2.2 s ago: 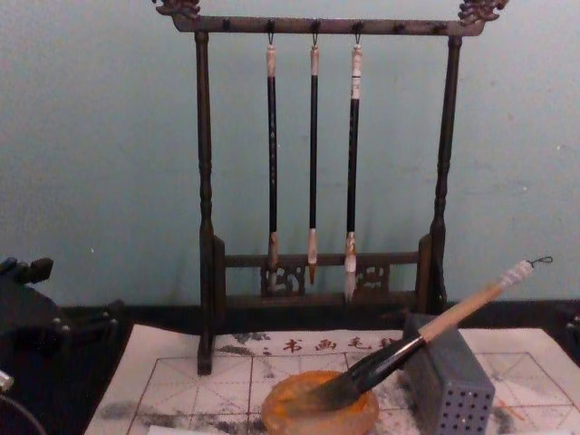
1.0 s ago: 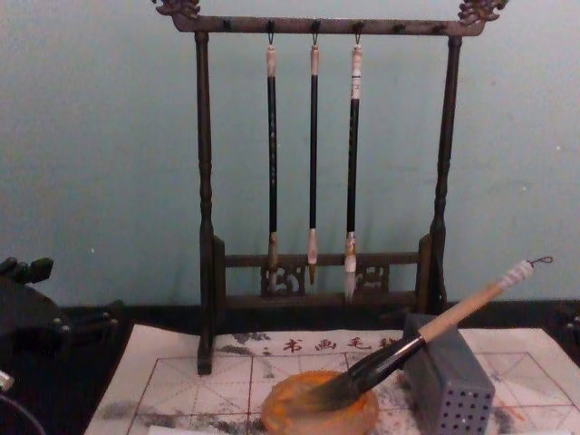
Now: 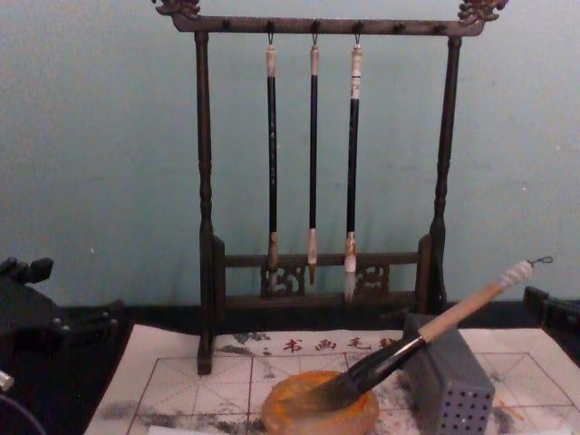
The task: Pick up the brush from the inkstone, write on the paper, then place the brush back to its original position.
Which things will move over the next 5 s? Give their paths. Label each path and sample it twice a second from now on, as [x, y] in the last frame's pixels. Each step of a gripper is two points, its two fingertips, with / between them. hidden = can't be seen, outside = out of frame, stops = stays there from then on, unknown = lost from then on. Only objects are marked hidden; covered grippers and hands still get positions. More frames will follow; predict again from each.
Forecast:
robot's right gripper: [530, 293]/outside [505, 274]/[552, 295] [494, 258]/[525, 294] [476, 256]/[503, 297] [472, 261]/[498, 302] [474, 258]/[499, 299] [474, 258]/[499, 299] [474, 261]/[496, 296] [481, 271]/[491, 287] [485, 276]/[490, 285] [485, 274]/[490, 283]

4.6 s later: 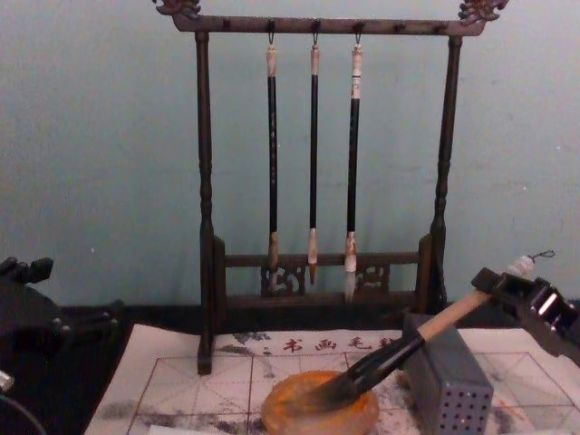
large calligraphy brush with light wooden handle: [409, 342] [410, 337] [425, 311] [438, 293] [442, 313] [441, 350] [441, 379] [439, 404] [434, 415] [428, 425] [426, 432]
robot's right gripper: [485, 276]/[490, 285] [486, 270]/[491, 278] [502, 231]/[505, 240] [526, 206]/[529, 215] [514, 206]/[516, 215] [496, 240]/[496, 246] [484, 271]/[483, 275] [465, 291]/[465, 294] [449, 304]/[448, 306] [442, 317]/[442, 318] [444, 320]/[445, 322]

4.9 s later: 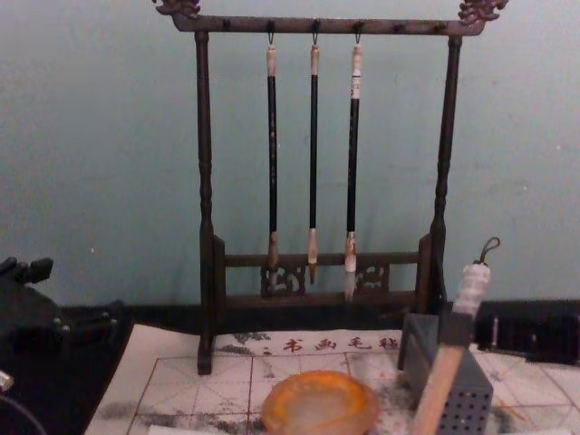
large calligraphy brush with light wooden handle: [423, 433] [435, 429] [447, 424] [456, 416] [452, 391] [449, 366] [438, 345] [417, 329] [404, 322] [403, 328] [405, 336]
robot's right gripper: [442, 321]/[443, 323] [456, 315]/[456, 317] [474, 309]/[474, 311] [490, 301]/[491, 304] [503, 280]/[504, 284] [502, 256]/[503, 261] [490, 238]/[494, 244] [478, 234]/[484, 242] [473, 246]/[480, 254] [472, 256]/[479, 265] [477, 270]/[484, 279]

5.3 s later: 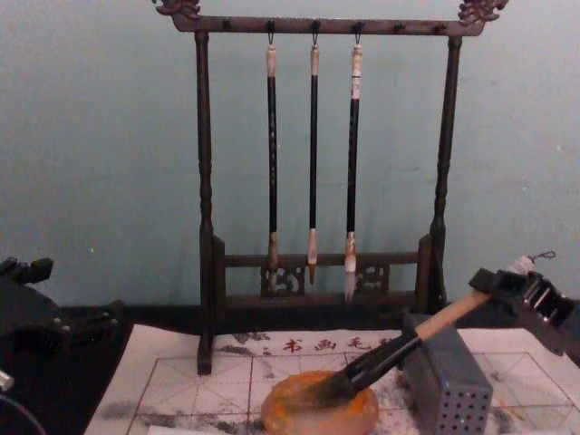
robot's right gripper: [483, 278]/[490, 287] [486, 287]/[493, 296] [486, 288]/[493, 297] [484, 287]/[493, 298] [474, 275]/[499, 307] [471, 269]/[505, 312] [474, 270]/[509, 313] [495, 287]/[533, 323] [512, 317]/[558, 334] [518, 321]/[578, 321] [520, 322]/outside

